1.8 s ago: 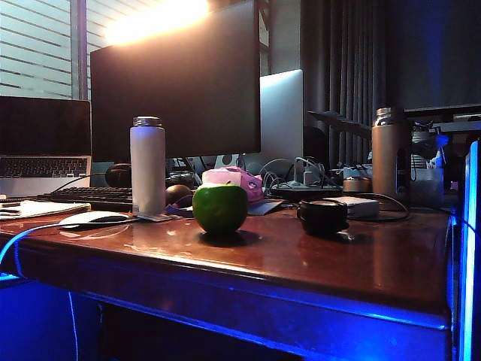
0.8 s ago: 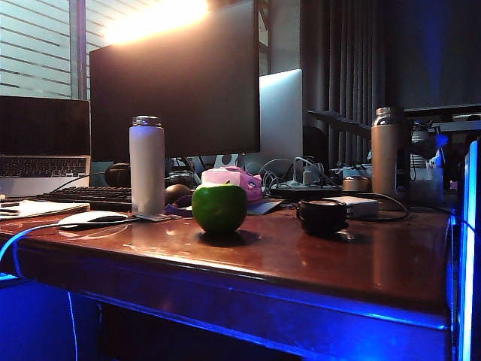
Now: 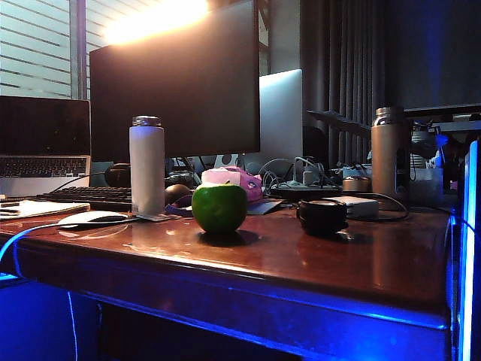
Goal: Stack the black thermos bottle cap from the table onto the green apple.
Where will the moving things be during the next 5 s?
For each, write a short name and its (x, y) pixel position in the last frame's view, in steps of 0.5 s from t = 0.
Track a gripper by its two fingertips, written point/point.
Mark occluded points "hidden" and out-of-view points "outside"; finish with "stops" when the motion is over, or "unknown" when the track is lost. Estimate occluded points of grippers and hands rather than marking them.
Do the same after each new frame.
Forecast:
black thermos cap: (323, 216) (323, 216) (323, 216) (323, 216) (324, 216) (327, 216) (328, 217) (329, 217) (326, 192) (285, 108) (252, 120)
robot's right gripper: outside (392, 89)/(394, 89) (358, 138)/(360, 138) (321, 181)/(357, 172) (304, 200)/(337, 193) (303, 222)/(336, 215) (303, 223)/(336, 217) (308, 223)/(335, 217) (309, 216)/(339, 214) (266, 108)/(295, 111) (228, 124)/(258, 128)

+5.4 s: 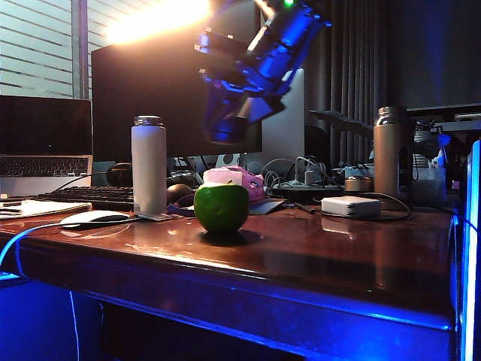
black thermos cap: (227, 130) (227, 149) (229, 165) (225, 160) (227, 162) (221, 168) (220, 165) (220, 162) (220, 164) (219, 168) (219, 168)
robot's right gripper: (203, 129)/(234, 130) (203, 150)/(234, 149) (205, 168)/(237, 166) (203, 161)/(234, 161) (203, 165)/(234, 164) (196, 172)/(227, 171) (196, 172)/(226, 171) (195, 161)/(225, 161) (196, 164)/(226, 163) (195, 172)/(225, 171) (195, 178)/(231, 175)

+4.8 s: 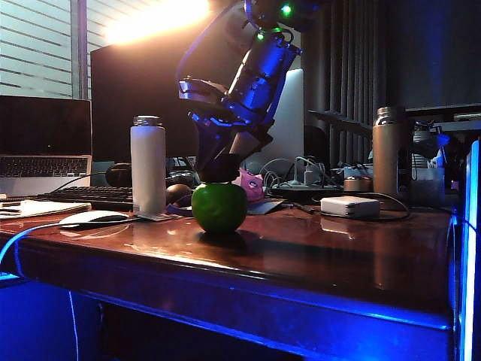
robot's left gripper: outside outside outside outside outside outside (170, 42)/(170, 42) outside outside outside outside
robot's right gripper: (196, 173)/(225, 171) (196, 182)/(232, 179) (197, 173)/(233, 170) (198, 143)/(235, 143) (238, 26)/(242, 26) outside outside outside outside outside (470, 61)/(473, 62)

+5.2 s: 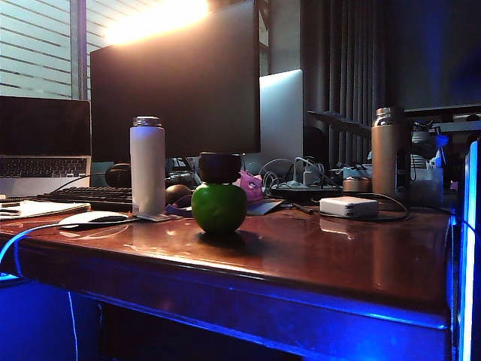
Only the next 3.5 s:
robot's right gripper: (466, 71)/(470, 71) outside outside outside outside outside outside outside

